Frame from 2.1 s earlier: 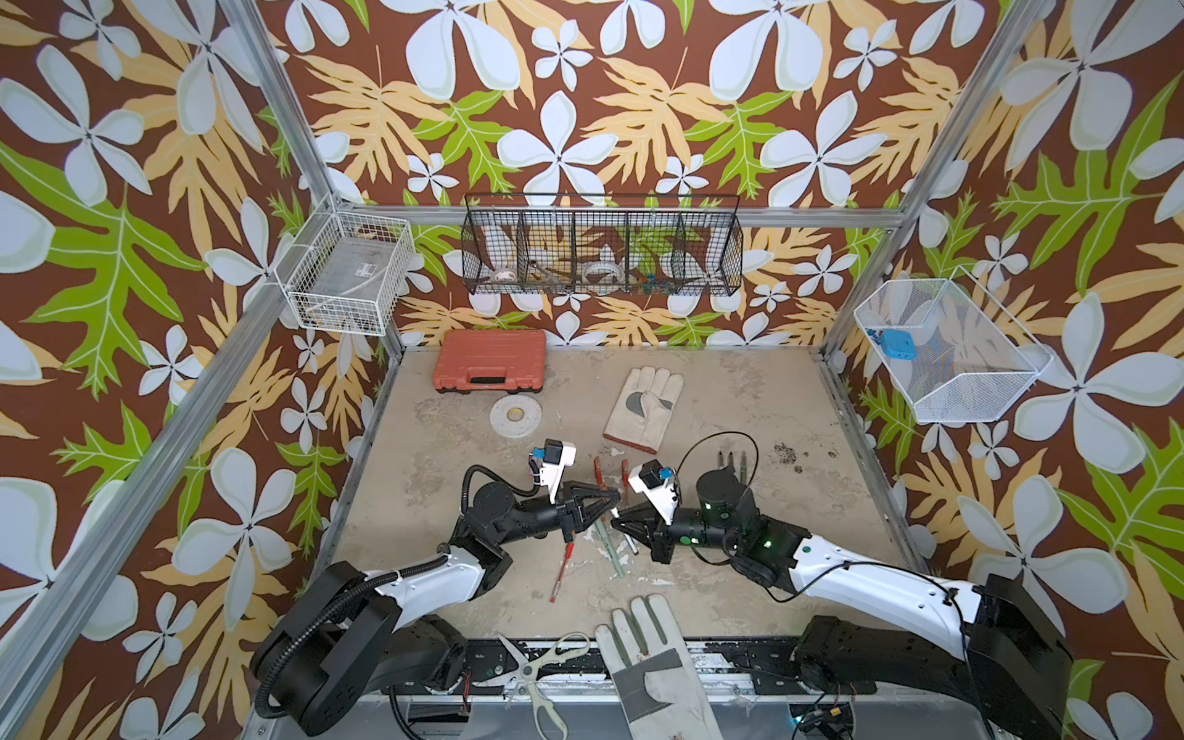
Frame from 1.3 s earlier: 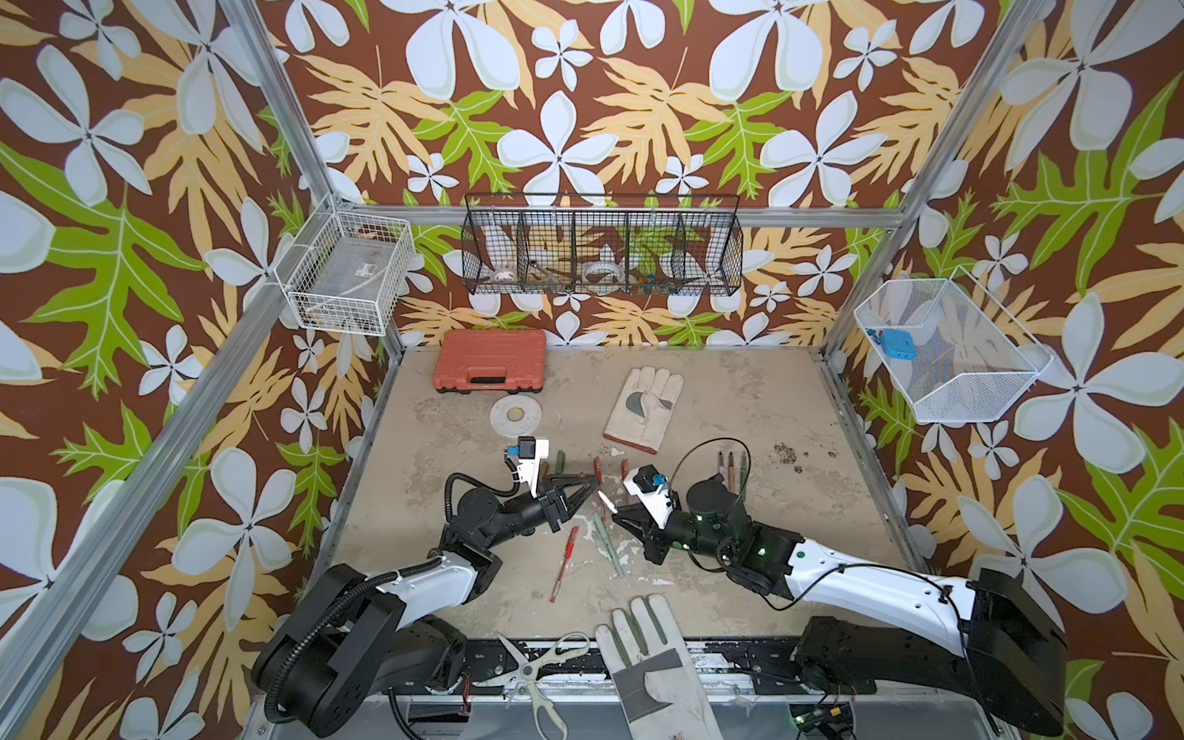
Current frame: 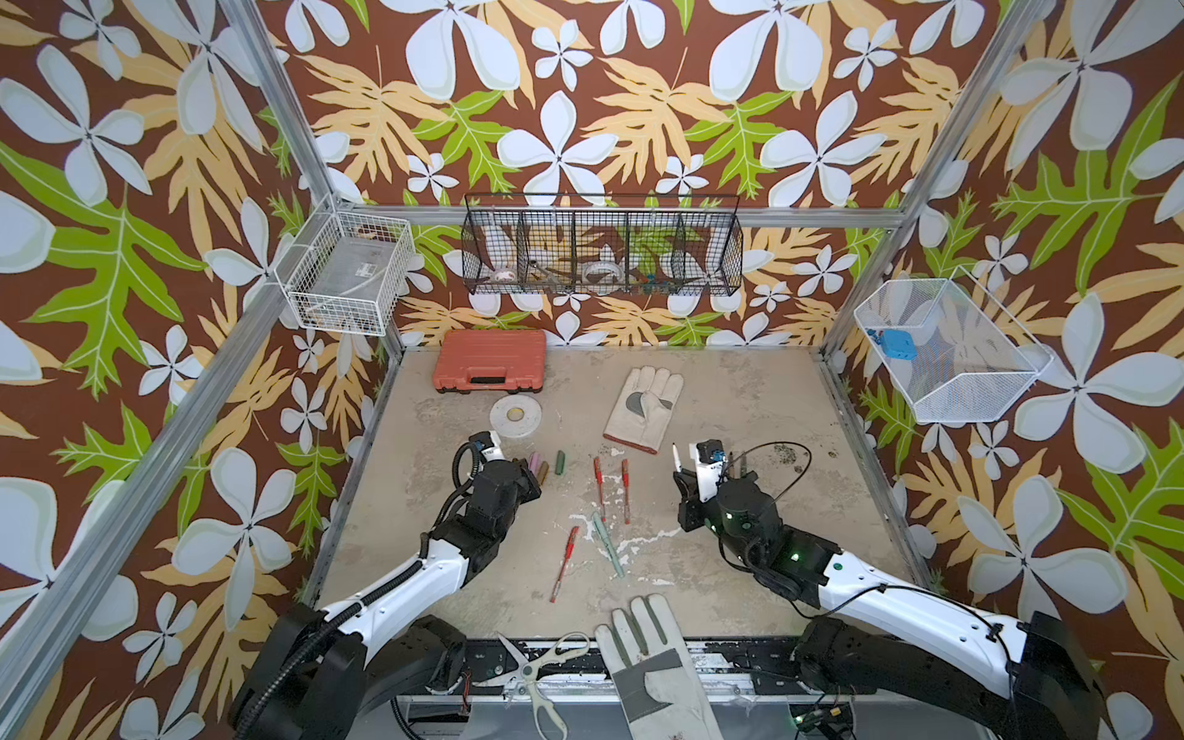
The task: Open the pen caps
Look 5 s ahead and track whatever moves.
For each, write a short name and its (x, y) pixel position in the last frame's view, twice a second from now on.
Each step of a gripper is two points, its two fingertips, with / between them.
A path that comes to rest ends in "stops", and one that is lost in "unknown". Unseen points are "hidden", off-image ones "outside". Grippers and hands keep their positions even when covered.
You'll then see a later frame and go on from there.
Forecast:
white pen: (679, 466) (692, 462) (697, 461) (712, 456) (736, 451) (768, 454) (760, 471) stops
robot's left gripper: (520, 464)/(525, 462) (514, 477)/(519, 475) (523, 478)/(528, 476) (510, 480)/(536, 470) (552, 472)/(581, 473) (600, 482)/(626, 493) (599, 480)/(626, 492) (599, 481)/(625, 492) (591, 476)/(620, 484) (567, 475)/(598, 476) (561, 492)/(587, 489)
robot's right gripper: (676, 474)/(677, 473) (690, 470)/(691, 469) (694, 469)/(695, 469) (699, 466)/(701, 466) (732, 450)/(734, 451) (770, 451)/(771, 452) (762, 462)/(763, 463) (755, 467)/(762, 470) (752, 415)/(766, 419) (651, 481)/(665, 477) (613, 491)/(627, 488)

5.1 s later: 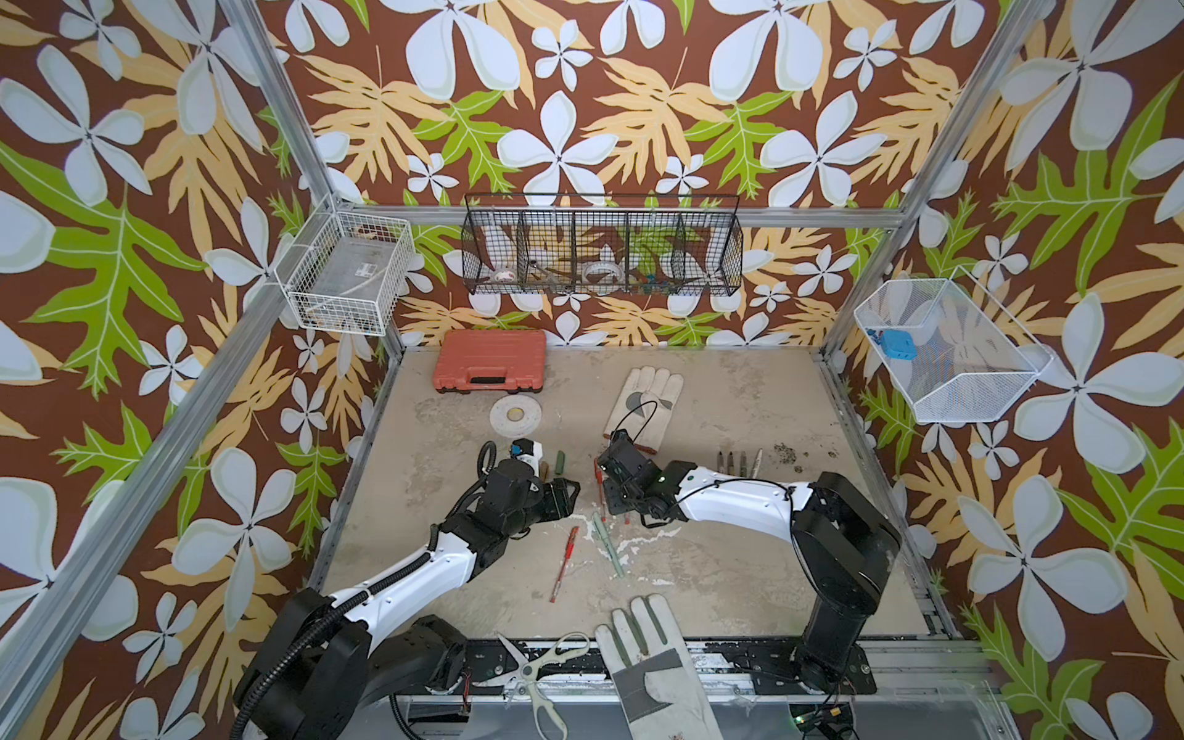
red pen: (625, 490) (625, 490) (625, 490) (635, 476) (640, 466) (626, 476) (619, 487) (617, 497) (621, 504) stops
red pen cap: hidden hidden hidden hidden (626, 445) (612, 455) (602, 469) (602, 478) (606, 484) stops
robot's left gripper: (555, 492)/(580, 488) (559, 497)/(582, 493) (557, 496)/(582, 491) (566, 484)/(589, 478) (587, 453)/(603, 455) (594, 458)/(605, 461) (597, 459)/(604, 461) (601, 461)/(603, 462) (613, 474)/(615, 475) stops
robot's right gripper: (613, 490)/(626, 486) (621, 489)/(631, 487) (624, 491)/(628, 491) (643, 474)/(643, 474) (640, 473)/(641, 473) (627, 483)/(627, 482) (616, 492)/(616, 491) (613, 499)/(621, 487) (621, 506)/(625, 494) (616, 523)/(619, 514) (616, 519)/(617, 518)

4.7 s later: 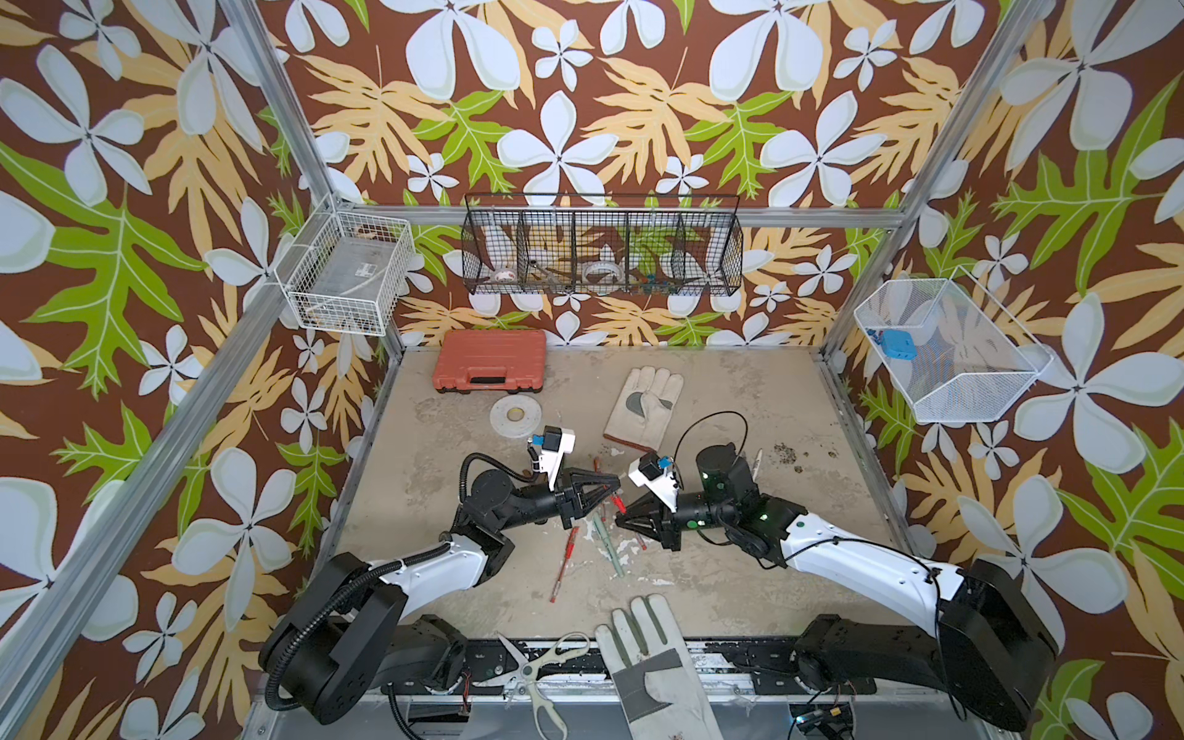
red pen: (625, 512) (622, 507) (614, 503) (609, 505) (605, 507) (599, 505) (591, 501) (593, 504) (612, 518) (635, 494) (651, 479)
red pen cap: (612, 492) (610, 487) (601, 483) (594, 485) (590, 487) (583, 488) (571, 486) (562, 479) (543, 454) (524, 448) hidden
robot's left gripper: (617, 480)/(619, 483) (613, 473)/(614, 475) (597, 468)/(600, 470) (591, 470)/(593, 472) (587, 471)/(589, 472) (581, 471)/(583, 472) (566, 470)/(568, 471) (558, 464)/(560, 464) (546, 449)/(548, 450) (521, 445)/(524, 443) (508, 466)/(511, 463)
robot's right gripper: (616, 523)/(617, 518) (613, 514)/(613, 513) (612, 502)/(613, 501) (607, 506)/(608, 505) (600, 511)/(601, 510) (595, 512)/(596, 510) (595, 503)/(596, 502) (594, 509)/(595, 508) (605, 525)/(606, 523) (634, 492)/(635, 490) (648, 478)/(649, 477)

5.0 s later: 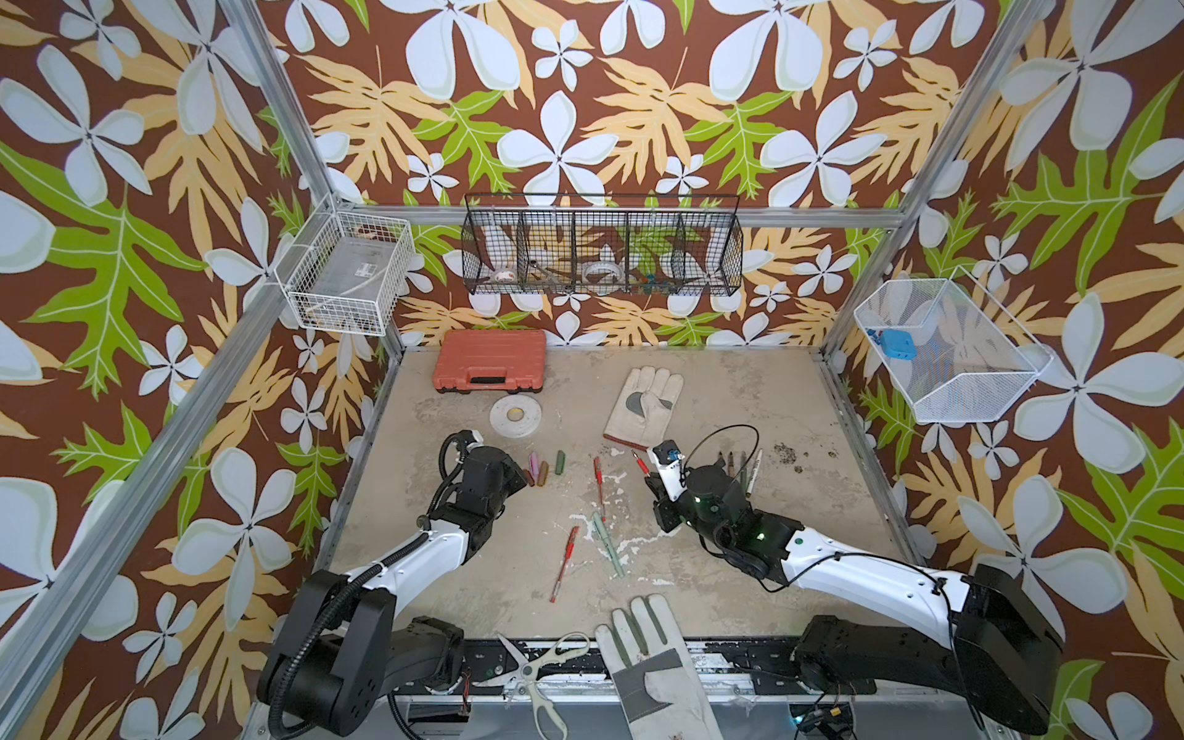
red pen: (651, 479) (655, 478) (658, 475) (662, 474) (686, 470) (710, 469) stops
robot's left gripper: (508, 465)/(512, 463) (512, 474)/(515, 471) (512, 476)/(516, 474) (507, 478)/(519, 471) (512, 475)/(533, 465) (568, 461)/(591, 463) (594, 467)/(614, 473) (595, 467)/(614, 474) (591, 462)/(612, 468) (578, 479)/(599, 479) (568, 508)/(589, 504)
robot's right gripper: (647, 479)/(648, 478) (654, 476)/(656, 475) (655, 476)/(657, 475) (659, 475)/(660, 474) (687, 464)/(688, 464) (708, 469)/(710, 469) (703, 473)/(705, 473) (699, 467)/(712, 468) (695, 459)/(707, 458) (636, 492)/(647, 486) (619, 551)/(629, 543)

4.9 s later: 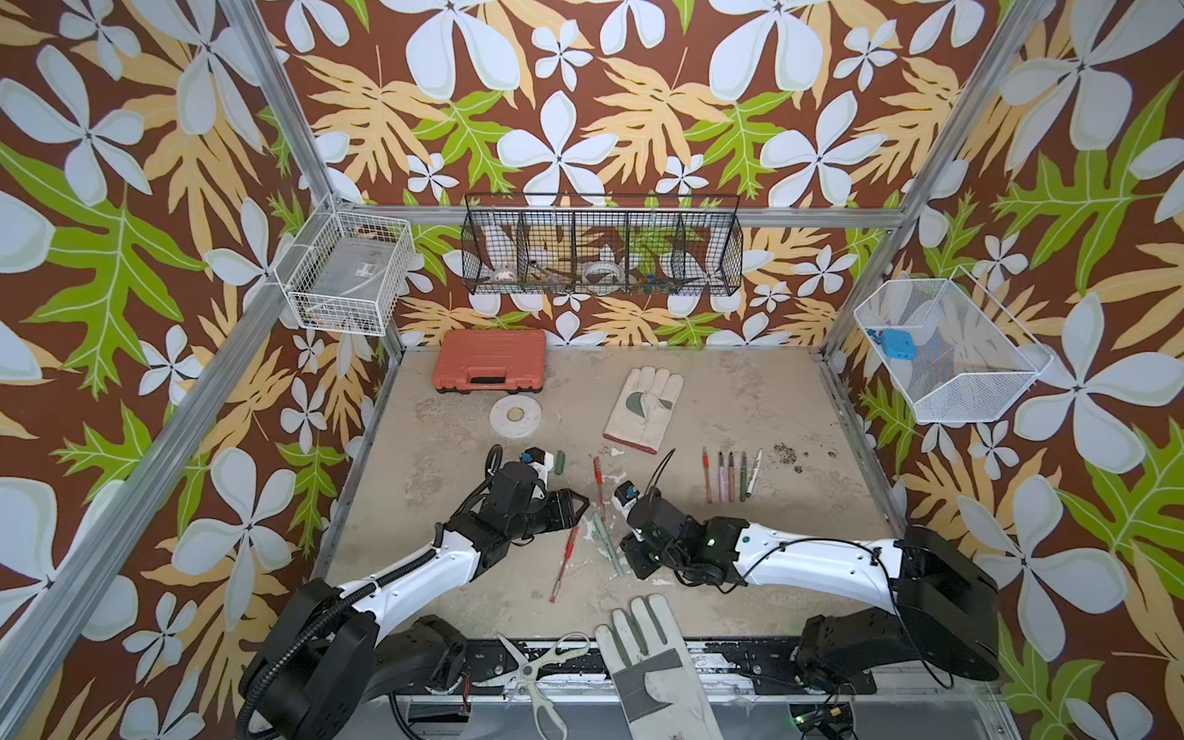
light green pen: (609, 546) (609, 546) hidden (601, 522) (631, 464) (637, 458) (627, 471) (614, 484) (606, 493) (608, 497) (613, 502)
light green pen cap: (601, 527) hidden hidden (592, 499) (620, 443) (626, 438) (614, 451) (600, 465) (591, 474) (594, 477) (602, 483)
robot's left gripper: (569, 507)/(589, 503) (560, 513)/(581, 507) (553, 515)/(575, 508) (550, 508)/(572, 499) (564, 445)/(580, 441) (593, 459)/(603, 466) (589, 459)/(601, 470) (596, 466)/(599, 470) (596, 468)/(598, 471) (606, 477)/(609, 480) (613, 483)/(615, 487)
robot's right gripper: (622, 545)/(632, 538) (609, 557)/(619, 549) (610, 557)/(618, 551) (612, 545)/(614, 543) (640, 467)/(641, 466) (642, 476)/(644, 475) (627, 492)/(628, 491) (613, 505)/(614, 503) (611, 511)/(623, 490) (619, 514)/(624, 497) (609, 520)/(612, 508)

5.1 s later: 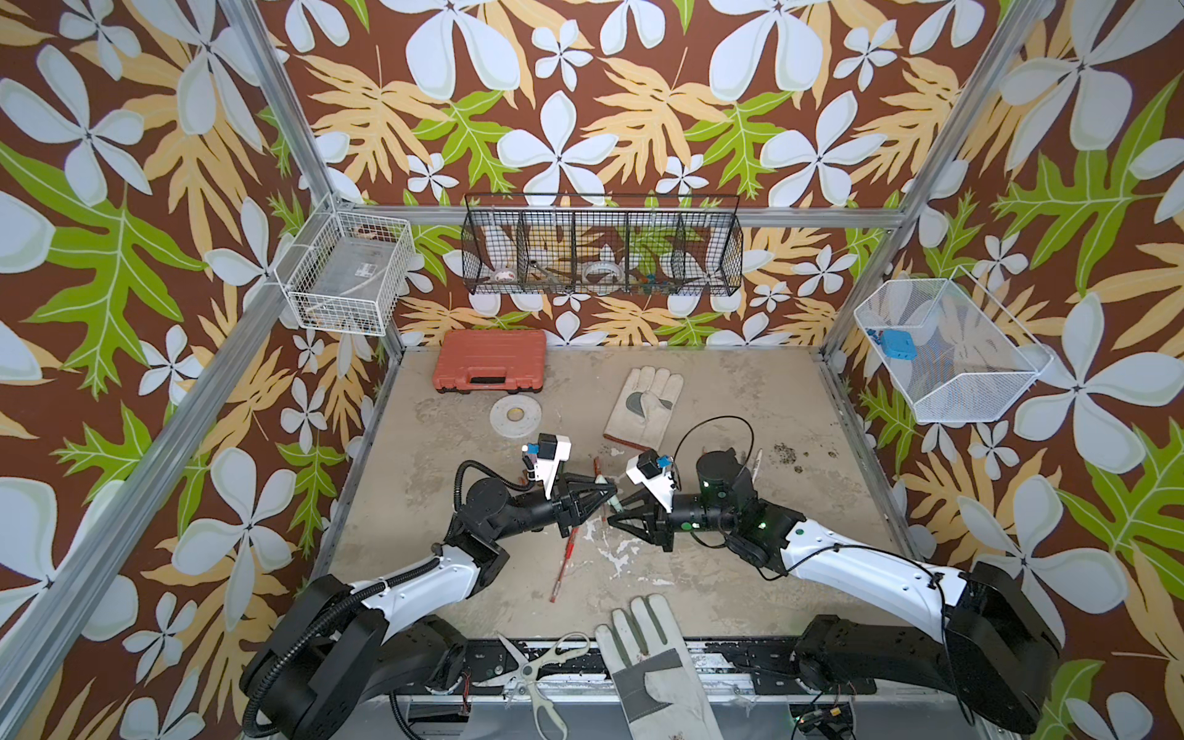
light green pen: (614, 503) (614, 502) (615, 504) (616, 510) (622, 507) (637, 489) (650, 475) (655, 472) (659, 472) (673, 472) (687, 472)
light green pen cap: (603, 485) (602, 484) (596, 480) (584, 474) (567, 464) (555, 457) hidden hidden hidden hidden hidden
robot's left gripper: (614, 484)/(616, 488) (614, 484)/(616, 488) (604, 476)/(607, 479) (584, 465)/(586, 467) (569, 457)/(573, 459) (547, 451)/(552, 451) (507, 463)/(512, 460) (494, 476)/(499, 472) (497, 482)/(507, 475) (502, 473)/(523, 462) (552, 462)/(573, 462)
robot's right gripper: (608, 521)/(611, 511) (610, 517)/(611, 514) (609, 503)/(611, 501) (612, 508)/(613, 506) (611, 517)/(612, 515) (636, 489)/(637, 487) (645, 479)/(647, 477) (650, 477)/(652, 475) (652, 476)/(654, 475) (679, 465)/(682, 465) (688, 475)/(691, 474)

